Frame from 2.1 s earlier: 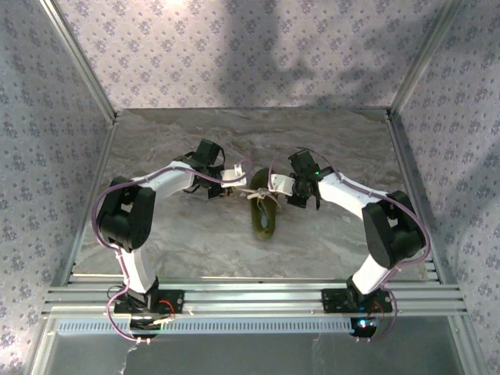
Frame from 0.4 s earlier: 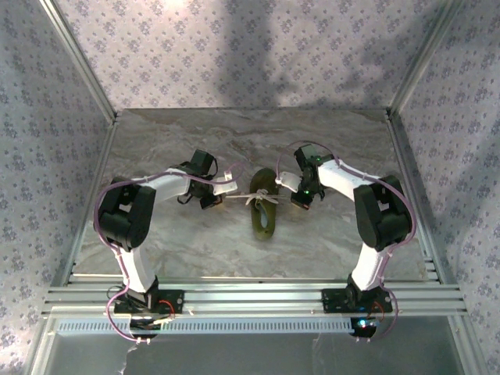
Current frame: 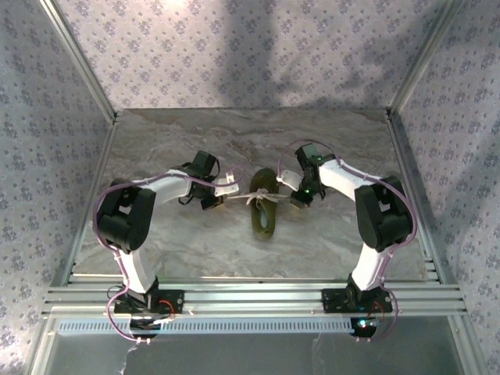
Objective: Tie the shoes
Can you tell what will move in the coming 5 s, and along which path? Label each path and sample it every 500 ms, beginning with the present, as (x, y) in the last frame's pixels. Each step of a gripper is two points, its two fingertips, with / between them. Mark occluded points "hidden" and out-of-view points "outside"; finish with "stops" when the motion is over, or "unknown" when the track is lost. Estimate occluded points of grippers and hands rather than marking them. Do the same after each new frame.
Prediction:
robot's left gripper: (220, 199)/(221, 201) (220, 179)/(225, 190) (237, 195)/(241, 201) (245, 200)/(250, 208) (249, 199)/(252, 205) (250, 199)/(250, 199) (246, 199)/(246, 199) (238, 201)/(239, 201) (246, 191)/(249, 200) (250, 190)/(252, 199) (253, 184)/(254, 193)
robot's right gripper: (295, 203)/(297, 199) (292, 189)/(299, 180) (261, 195)/(267, 187) (258, 194)/(262, 187) (260, 193)/(265, 186) (261, 196)/(266, 189) (264, 196)/(266, 193) stops

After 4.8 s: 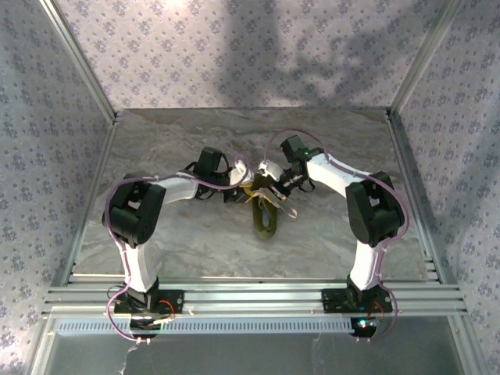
cream shoelace: (269, 200) (268, 199) (266, 199) (262, 198) (259, 197) stops
robot's left gripper: (252, 186)/(253, 195) (254, 185)/(255, 194) (254, 192)/(255, 193) (253, 189)/(253, 189) (247, 194)/(247, 194) (241, 197)/(241, 197) (242, 198)/(242, 198) (242, 197)/(242, 197) (241, 195)/(241, 195) (232, 196)/(232, 196) (238, 188)/(240, 195)
robot's right gripper: (266, 197)/(268, 194) (267, 197)/(269, 194) (267, 196)/(268, 194) (267, 195)/(268, 193) (268, 195)/(269, 193) (269, 196)/(270, 194) (264, 191)/(267, 187) (257, 194)/(260, 189) (259, 195)/(261, 192) stops

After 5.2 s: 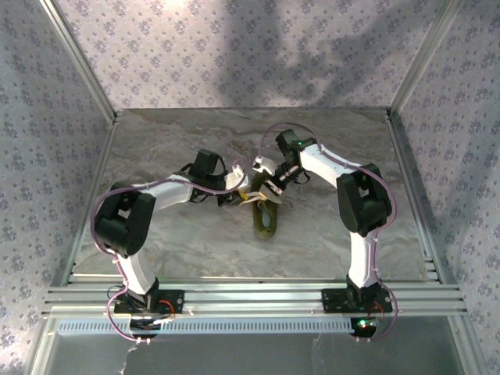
robot's left gripper: (245, 190)/(247, 197) (253, 192)/(254, 201) (253, 191)/(254, 199) (250, 188)/(252, 196) (253, 192)/(253, 195) (251, 190)/(251, 190) (247, 190)/(247, 190) (241, 192)/(241, 192) (229, 194)/(229, 194) (222, 201)/(222, 201) (218, 200)/(223, 206)
robot's right gripper: (261, 195)/(263, 192) (262, 195)/(264, 192) (262, 195)/(264, 192) (262, 195)/(264, 192) (262, 195)/(264, 192) (262, 195)/(264, 192) (263, 194)/(264, 192) (263, 195)/(265, 193) (264, 195)/(265, 193) (264, 196)/(266, 194) (269, 187)/(275, 181)

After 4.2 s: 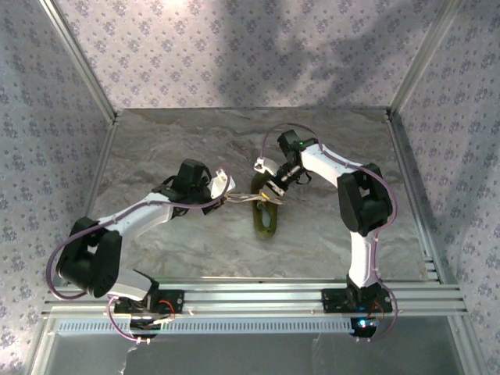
cream shoelace: (254, 198) (255, 199) (255, 199) (256, 199) (255, 200) (253, 201) (254, 201) (254, 202) (255, 202) (260, 201) (265, 201)
robot's left gripper: (225, 196)/(225, 196) (220, 203)/(221, 204) (223, 193)/(227, 200) (251, 184)/(255, 193) (261, 185)/(264, 192) (266, 190)/(268, 197) stops
robot's right gripper: (264, 195)/(265, 193) (264, 197)/(267, 193) (278, 180)/(285, 175) (284, 205)/(292, 204) (277, 205)/(285, 204) (274, 207)/(278, 206) (279, 205)/(279, 205) (279, 205)/(279, 205) (283, 201)/(283, 201) (294, 197)/(294, 197) (308, 200)/(308, 200)

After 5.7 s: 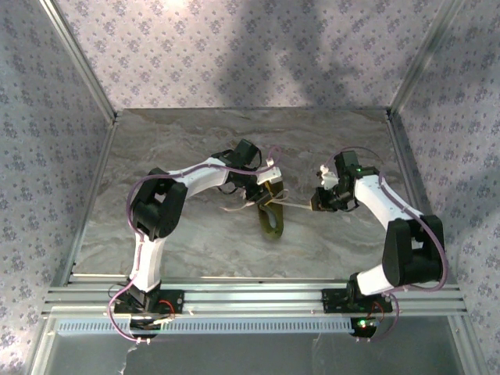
robot's left gripper: (268, 191)/(271, 199) (254, 173)/(259, 184) (240, 186)/(247, 192) (247, 191)/(253, 197) (246, 191)/(246, 191) (238, 188)/(238, 188) (228, 196)/(228, 196) (225, 200)/(225, 200) (228, 198)/(228, 198) (228, 199)/(228, 199) (230, 193)/(230, 193)
robot's right gripper: (313, 208)/(315, 208) (298, 192)/(308, 192) (285, 192)/(294, 192) (283, 196)/(292, 196) (291, 193)/(291, 193) (297, 189)/(297, 189) (304, 188)/(304, 188) (301, 186)/(305, 185) (285, 189)/(292, 189) (281, 194)/(284, 194) (294, 182)/(294, 182)

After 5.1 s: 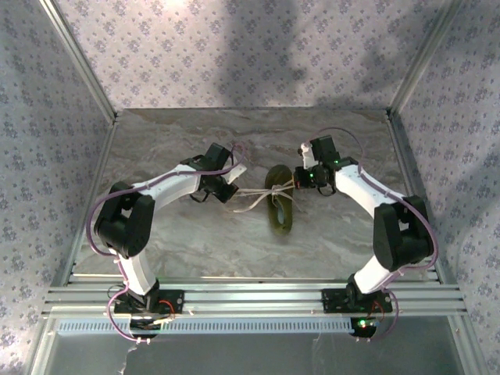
cream shoelace: (268, 194) (271, 195) (275, 194) stops
robot's left gripper: (231, 193)/(231, 193) (233, 192)/(233, 192) (232, 194)/(232, 194) (223, 197)/(223, 197) (230, 189)/(236, 194) (258, 195)/(262, 203) (263, 199)/(263, 199) (249, 195)/(249, 195) (238, 193)/(245, 205) (252, 178)/(257, 185) (251, 190)/(255, 195)
robot's right gripper: (296, 180)/(296, 180) (302, 186)/(302, 186) (307, 189)/(307, 189) (312, 193)/(312, 193) (304, 189)/(316, 188) (301, 188)/(313, 187) (302, 187)/(314, 186) (304, 188)/(315, 187) (301, 187)/(312, 186) (297, 188)/(307, 187) (304, 193)/(314, 193)

